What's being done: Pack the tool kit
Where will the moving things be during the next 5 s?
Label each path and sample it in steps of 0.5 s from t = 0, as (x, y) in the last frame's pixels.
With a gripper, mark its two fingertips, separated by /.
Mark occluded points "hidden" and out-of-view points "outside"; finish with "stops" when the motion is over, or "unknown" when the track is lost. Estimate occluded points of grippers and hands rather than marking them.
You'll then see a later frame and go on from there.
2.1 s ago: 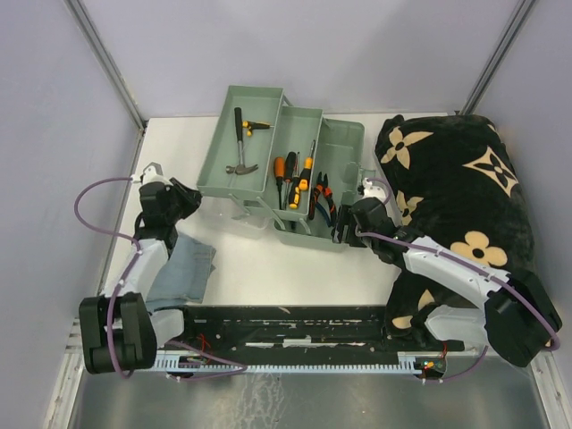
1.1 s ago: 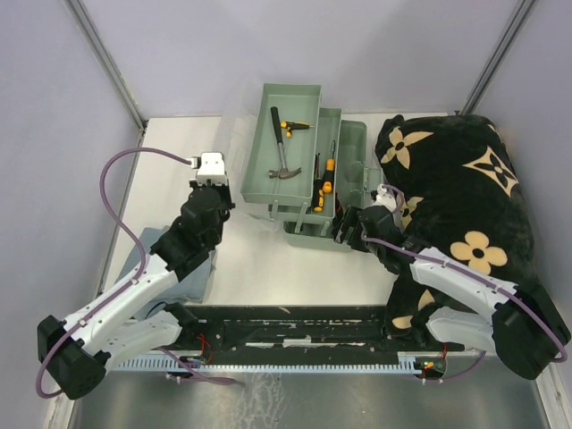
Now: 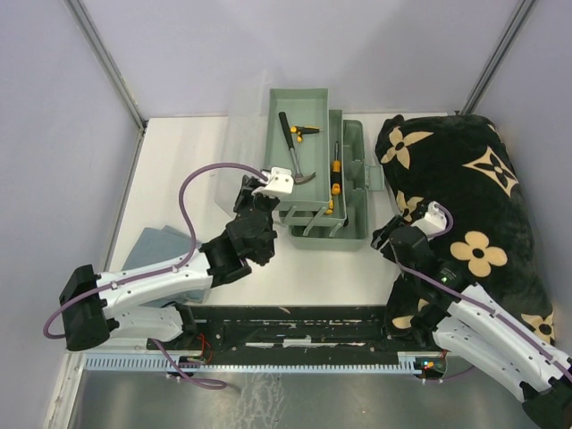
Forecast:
green toolbox with clear lid: (299, 166) (305, 165) (313, 163) (321, 172) (330, 182) (330, 182) (329, 182) (313, 185) (287, 192) stops
robot's left gripper: (249, 176)/(253, 176) (276, 174)/(280, 176) (315, 188)/(318, 190) (335, 210)/(337, 213) (338, 204)/(365, 230) (250, 154)/(279, 161) (269, 179)/(287, 180) (272, 192)/(281, 193) (246, 210)/(257, 211) (240, 217)/(253, 217) (235, 221)/(253, 219)
robot's right gripper: (375, 232)/(394, 242) (376, 242)/(386, 246) (362, 238)/(371, 243) (387, 240)/(398, 247) (390, 239)/(407, 250) (360, 228)/(382, 238) (344, 200)/(367, 211) (328, 205)/(346, 214) (304, 211)/(323, 215) (312, 233)/(334, 236) (341, 226)/(364, 236)

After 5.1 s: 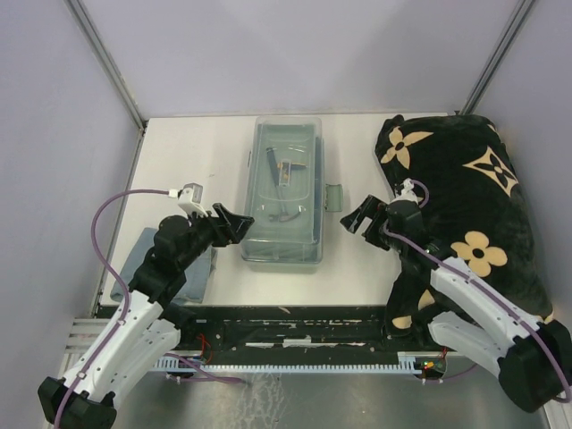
green toolbox with clear lid: (284, 194) (284, 194) (282, 193) (282, 193) (283, 194) (289, 202) (294, 207) (295, 206) (293, 206) (288, 206) (283, 206)
robot's left gripper: (235, 221)/(253, 219) (238, 218)/(260, 216) (241, 192)/(267, 191) (246, 191)/(268, 191) (247, 192)/(269, 193) (256, 201)/(276, 208) (261, 202)/(278, 211) (263, 202)/(276, 209) (263, 201)/(272, 205) (257, 192)/(272, 198) (257, 190)/(270, 196)
robot's right gripper: (342, 221)/(364, 232) (336, 190)/(353, 202) (324, 192)/(334, 207) (322, 200)/(330, 211) (328, 209)/(338, 218) (338, 216)/(350, 224) (346, 217)/(360, 227) (334, 207)/(340, 218) (334, 199)/(337, 209) (322, 210)/(327, 219) (321, 216)/(328, 223)

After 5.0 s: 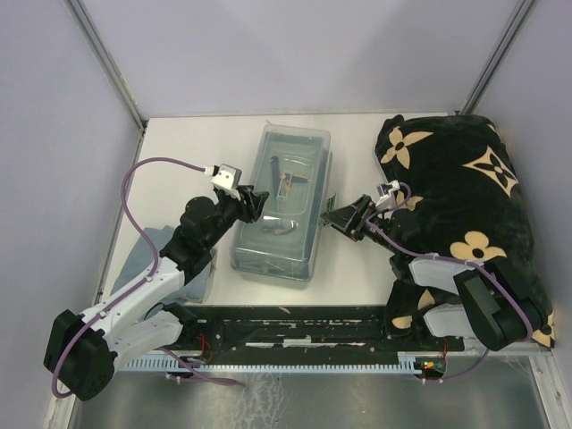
green toolbox with clear lid: (283, 206) (285, 205) (286, 205) (286, 205) (288, 205) (289, 205) (289, 205) (288, 205) (290, 205) (305, 205) (307, 206)
robot's left gripper: (257, 190)/(270, 196) (258, 189)/(271, 195) (261, 189)/(273, 195) (261, 190)/(274, 196) (260, 192)/(275, 199) (263, 191)/(277, 198) (261, 191)/(278, 199) (228, 213)/(255, 217) (222, 217)/(250, 219) (251, 217)/(275, 219) (180, 178)/(214, 171)
robot's right gripper: (321, 215)/(329, 222) (321, 218)/(329, 225) (317, 221)/(323, 223) (350, 216)/(363, 219) (350, 239)/(367, 244) (329, 222)/(345, 227) (331, 226)/(351, 231) (369, 224)/(397, 226) (373, 232)/(401, 231) (349, 210)/(378, 210) (406, 170)/(446, 169)

